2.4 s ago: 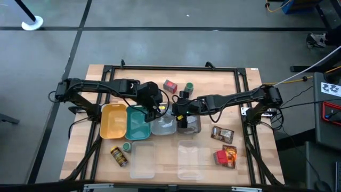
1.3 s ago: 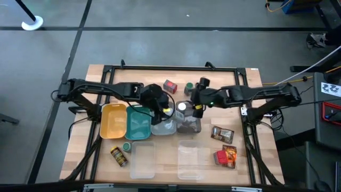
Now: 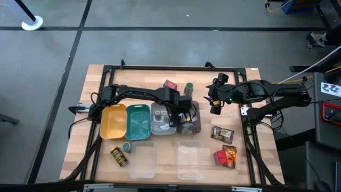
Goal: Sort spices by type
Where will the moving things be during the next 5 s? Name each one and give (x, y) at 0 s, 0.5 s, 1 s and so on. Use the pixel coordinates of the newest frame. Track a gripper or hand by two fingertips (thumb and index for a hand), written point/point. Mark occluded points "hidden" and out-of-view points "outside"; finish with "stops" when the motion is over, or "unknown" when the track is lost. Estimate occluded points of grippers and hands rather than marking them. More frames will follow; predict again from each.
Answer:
robot's right gripper: (204, 97)/(206, 88) (204, 97)/(206, 88) (204, 97)/(207, 88) (206, 98)/(209, 89) (206, 98)/(209, 89) (206, 98)/(209, 89) (206, 98)/(209, 89) (202, 102)/(205, 94) (192, 112)/(195, 105) (189, 116)/(191, 109) (186, 115)/(188, 108)

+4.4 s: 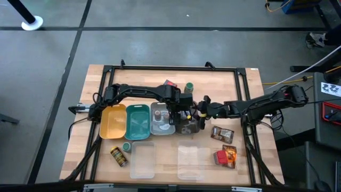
human hand: outside outside outside outside outside outside outside (159, 189)/(156, 187) (160, 185)/(156, 184) (160, 183)/(156, 182) (160, 181)/(157, 179)
robot's left gripper: (177, 109)/(177, 116) (177, 109)/(177, 116) (179, 108)/(179, 115) (178, 109)/(179, 116) (180, 109)/(181, 117) (178, 105)/(178, 113) (172, 89)/(171, 97) (173, 77)/(171, 85) (172, 84)/(169, 91) (176, 83)/(173, 90) (177, 79)/(174, 86)

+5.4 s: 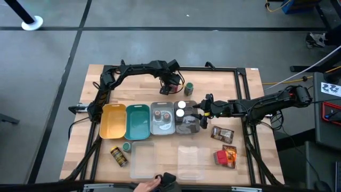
red-lidded spice tin: (172, 86) (174, 81) (176, 76) (172, 76) (158, 88) (145, 100) (143, 106) (143, 109) stops
robot's left gripper: (173, 82)/(171, 89) (173, 84)/(171, 89) (176, 73)/(176, 78) (171, 72)/(172, 78) (154, 86)/(155, 91) (142, 99)/(143, 104) (141, 107)/(142, 111) stops
robot's right gripper: (191, 114)/(193, 107) (191, 114)/(193, 107) (191, 112)/(193, 105) (191, 111)/(193, 104) (190, 111)/(193, 104) (182, 105)/(185, 97) (173, 107)/(176, 99) stops

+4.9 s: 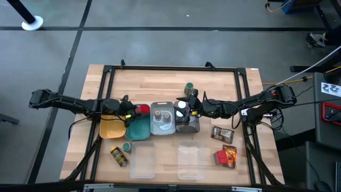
robot's right gripper: (173, 106)/(176, 98) (165, 112)/(167, 104) (154, 110)/(156, 103) (152, 108)/(152, 107) (149, 109)/(149, 108) (147, 108)/(147, 108) (146, 108)/(146, 108) (146, 111)/(147, 111) stops

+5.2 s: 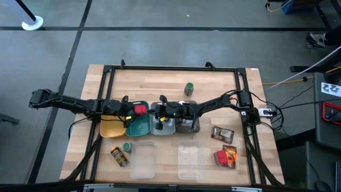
robot's left gripper: (140, 110)/(140, 115) (140, 109)/(141, 115) (140, 109)/(141, 115) (140, 108)/(141, 116) (142, 106)/(143, 115) (144, 108)/(143, 117) (140, 121)/(136, 131) (135, 136)/(129, 145) (129, 143)/(125, 153) (130, 141)/(126, 151) (128, 139)/(125, 149)
robot's right gripper: (147, 112)/(147, 111) (147, 112)/(147, 111) (147, 112)/(147, 111) (147, 112)/(147, 111) (147, 112)/(147, 111) (148, 110)/(148, 110) (150, 114)/(150, 114) (152, 127)/(152, 127) (154, 137)/(154, 136) stops

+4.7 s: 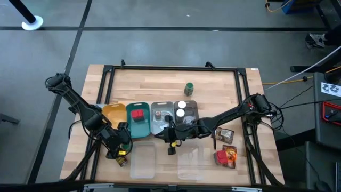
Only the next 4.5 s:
robot's left gripper: (131, 141)/(127, 152) (127, 140)/(123, 151) (127, 140)/(124, 150) (129, 142)/(126, 152) (129, 144)/(127, 151) (127, 144)/(125, 151) (133, 145)/(130, 153) (140, 142)/(140, 150) stops
robot's right gripper: (154, 136)/(154, 136) (154, 136)/(154, 136) (154, 137)/(154, 136) (154, 137)/(154, 136) (154, 137)/(154, 136) (154, 137)/(154, 136) (155, 136)/(155, 135) (155, 136)/(155, 135) (158, 135)/(158, 134) (161, 132)/(161, 132)

